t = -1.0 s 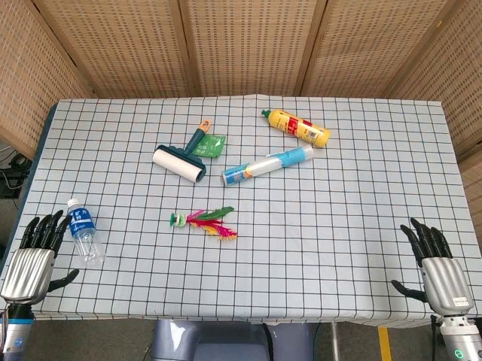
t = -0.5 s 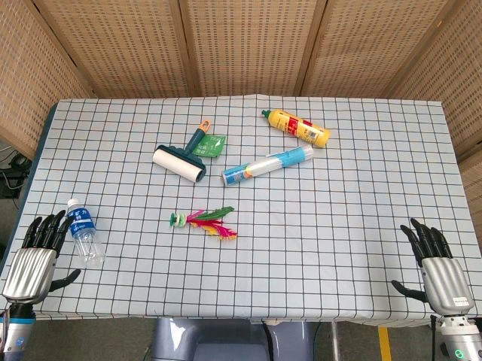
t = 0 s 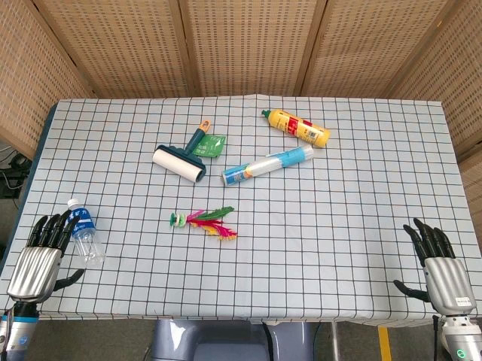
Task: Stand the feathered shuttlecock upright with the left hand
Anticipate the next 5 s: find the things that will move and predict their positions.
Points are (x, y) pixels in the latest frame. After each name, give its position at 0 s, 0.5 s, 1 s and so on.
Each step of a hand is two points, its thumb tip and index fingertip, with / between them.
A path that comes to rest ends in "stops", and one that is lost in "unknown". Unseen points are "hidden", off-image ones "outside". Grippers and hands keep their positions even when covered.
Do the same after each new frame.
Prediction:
colorful feathered shuttlecock: (204, 223) (204, 223) (204, 223) (204, 223) (204, 223) (204, 223) (204, 223) (195, 219) (185, 206) (168, 198) (170, 202)
left robot hand: (84, 269)/(79, 216) (125, 241)/(131, 211) (171, 231)/(177, 215) (202, 233)/(208, 219) (218, 235)/(224, 223) (224, 235)/(230, 227) (224, 235)/(229, 229) (215, 229)/(220, 223) (194, 209)/(197, 202) (160, 196)/(162, 190) (160, 201)/(161, 197)
right robot hand: (394, 281)/(404, 225) (398, 279)/(410, 222) (403, 276)/(418, 219) (407, 274)/(423, 218) (409, 273)/(426, 218) (410, 272)/(428, 218) (409, 272)/(427, 218) (408, 273)/(426, 218) (406, 274)/(422, 218) stops

